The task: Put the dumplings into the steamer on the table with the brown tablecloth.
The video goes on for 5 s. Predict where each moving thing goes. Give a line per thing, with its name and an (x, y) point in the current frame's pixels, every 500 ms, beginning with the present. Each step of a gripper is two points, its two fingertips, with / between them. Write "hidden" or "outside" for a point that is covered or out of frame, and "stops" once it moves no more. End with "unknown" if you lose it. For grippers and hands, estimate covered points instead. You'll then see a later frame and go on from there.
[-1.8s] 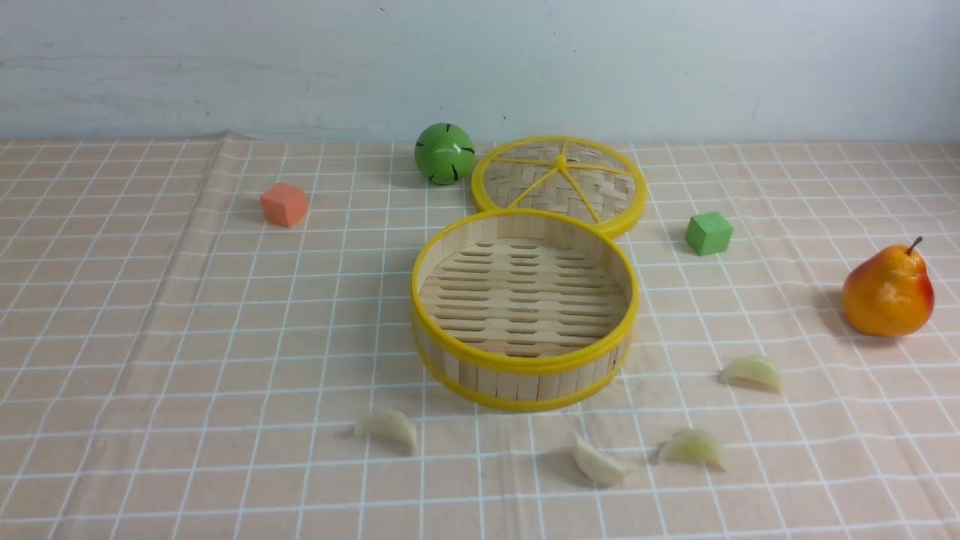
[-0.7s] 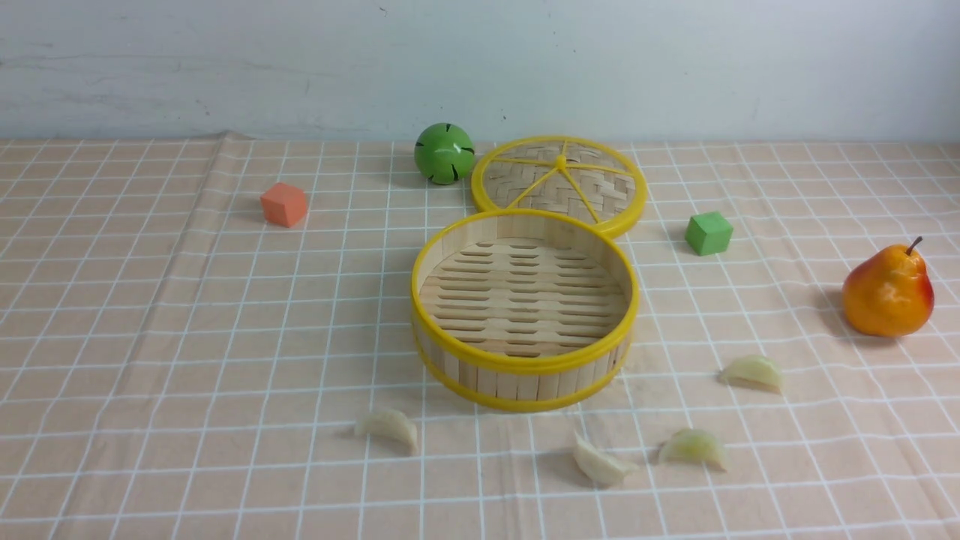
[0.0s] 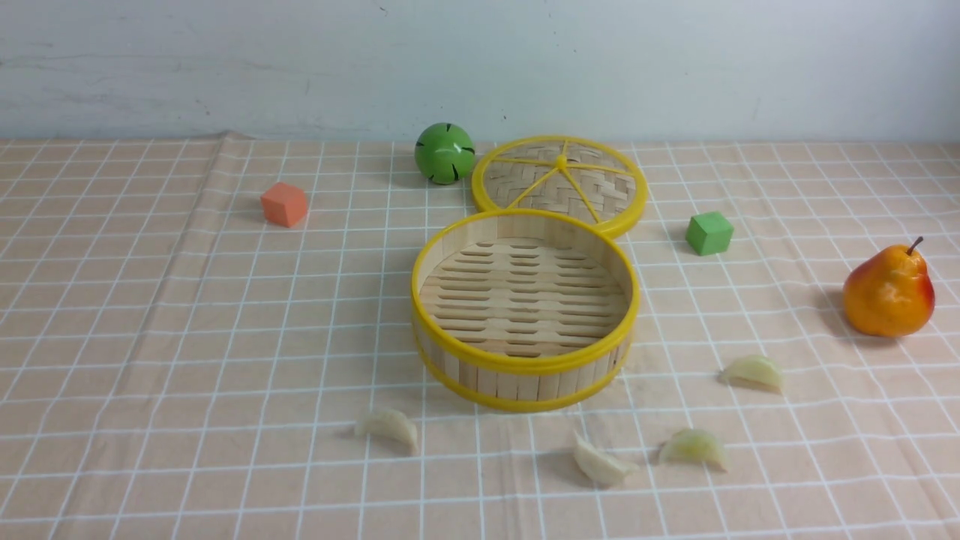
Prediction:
white dumpling: (389, 428) (389, 428) (389, 428) (389, 428) (389, 428) (389, 428) hidden (398, 403) (495, 269) (530, 277) (533, 289)
robot's left gripper: outside outside/(24, 512) (45, 502)/(43, 480) (72, 499)/(73, 499) (264, 422)/(264, 423) (373, 381)/(387, 434) (394, 409)/(403, 454) (383, 426)/(394, 447) (515, 215)/(538, 221) (530, 271)/(551, 275) (510, 253)/(561, 265)
robot's right gripper: outside outside outside (903, 410)/(904, 410) outside outside outside outside outside outside outside

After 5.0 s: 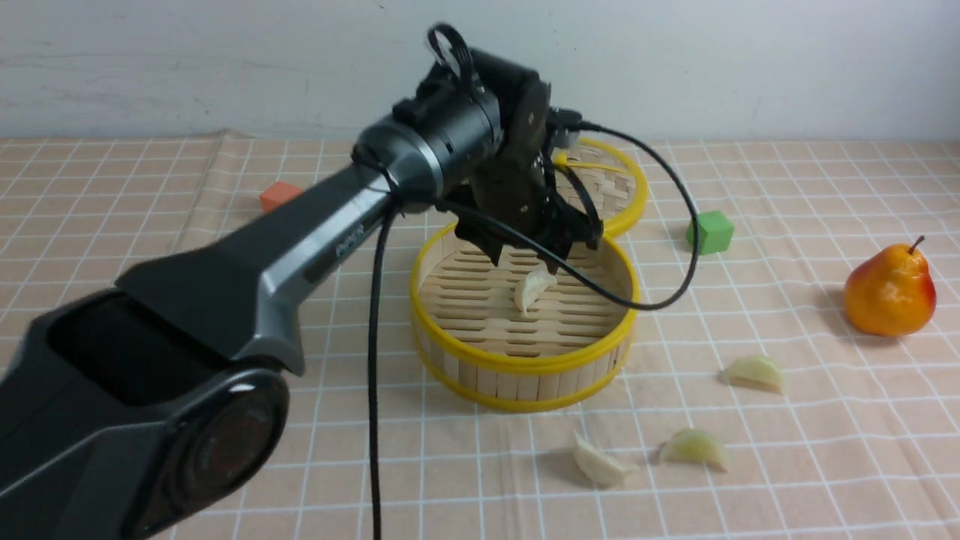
white dumpling: (602, 462) (602, 462) hidden (571, 461) (555, 294) (470, 267) (477, 281) stops
robot's left gripper: (510, 253)/(561, 265) (618, 362)/(652, 416) (605, 447)/(618, 500) (590, 454)/(602, 479) (602, 268)/(628, 284) (472, 259)/(496, 264) (463, 262)/(510, 271) (419, 7)/(420, 7) (256, 56)/(256, 56) outside outside
robot's right gripper: outside outside outside outside outside outside (896, 533)/(913, 520) (749, 478)/(786, 454) (674, 451)/(709, 421) (685, 445)/(696, 434) (578, 289)/(579, 288)

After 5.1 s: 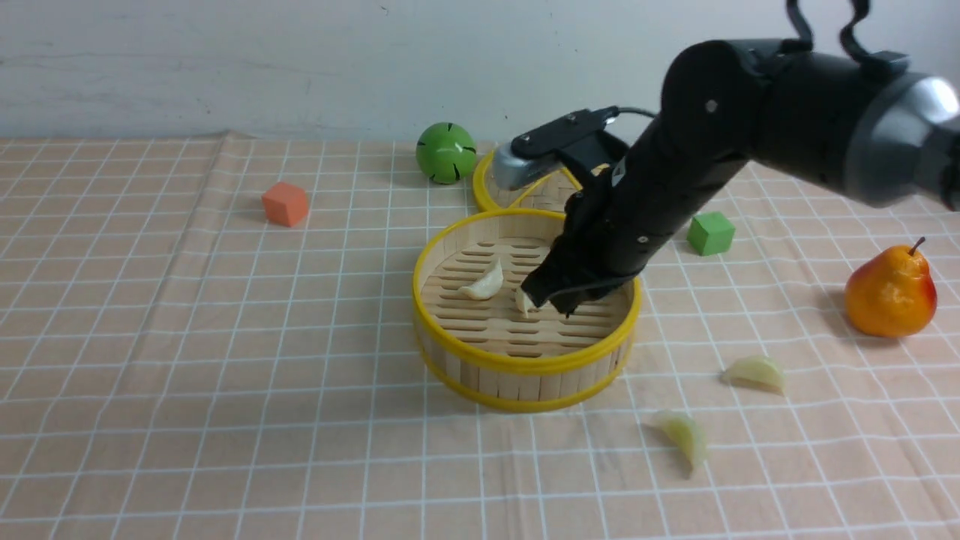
pale green dumpling: (681, 438) (681, 438) (629, 390) (576, 343) (523, 295) (506, 334) stops
pale green dumpling: (753, 374) (753, 374) (753, 374) (753, 374) (753, 374) (753, 374) (753, 374) (756, 375) (763, 376) (782, 396) (788, 404)
robot's right gripper: (559, 301)/(560, 301) (681, 384)/(683, 383) (656, 445)/(705, 417) (670, 432)/(690, 420) (515, 298)/(535, 285) (488, 346)/(527, 326) (640, 233)/(693, 202) (740, 375)/(775, 355) (727, 379)/(757, 358) (744, 383)/(760, 373) (759, 399)/(821, 373)

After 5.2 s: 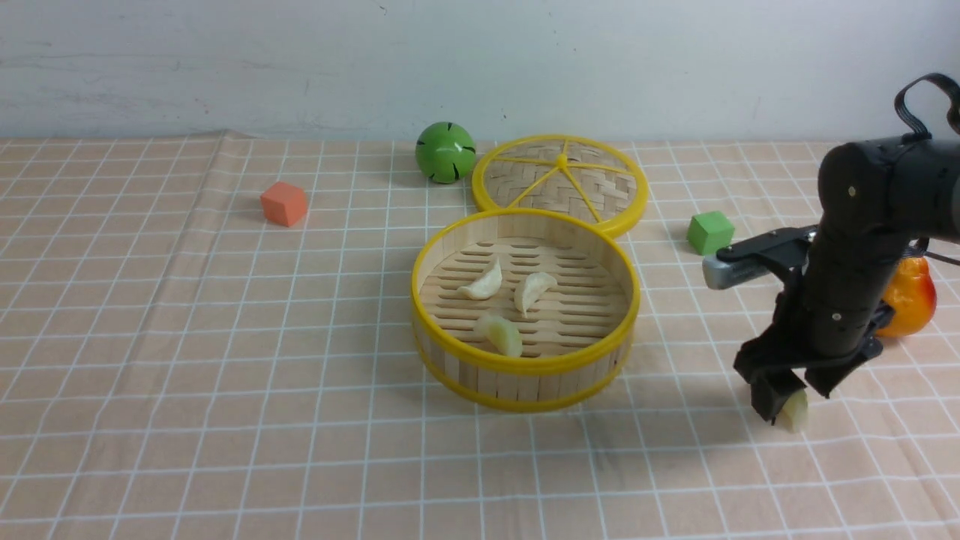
pale green dumpling: (790, 407) (795, 408) (733, 355) (603, 306) (573, 326) (569, 324) stops
robot's left gripper: outside outside outside outside outside outside (6, 536)/outside outside stops
robot's right gripper: (760, 411)/(812, 389) (769, 407)/(796, 397) (730, 339)/(755, 329) (562, 312)/(584, 300) (557, 301)/(601, 281) (627, 201)/(637, 195) (780, 248)/(781, 248) (923, 298)/(924, 296) (916, 381)/(916, 381) outside outside

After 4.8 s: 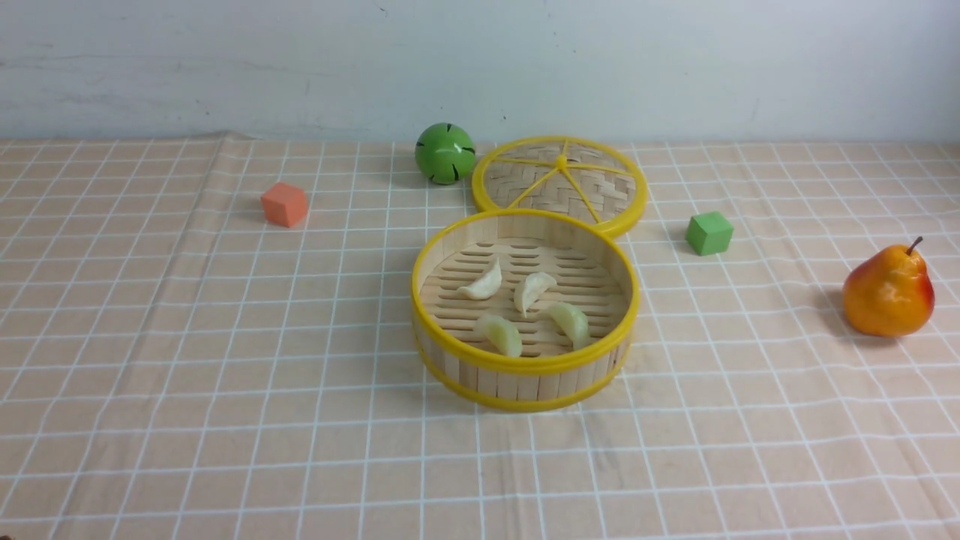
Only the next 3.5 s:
robot's left gripper: outside outside outside (52, 525)/(54, 525) outside outside stops

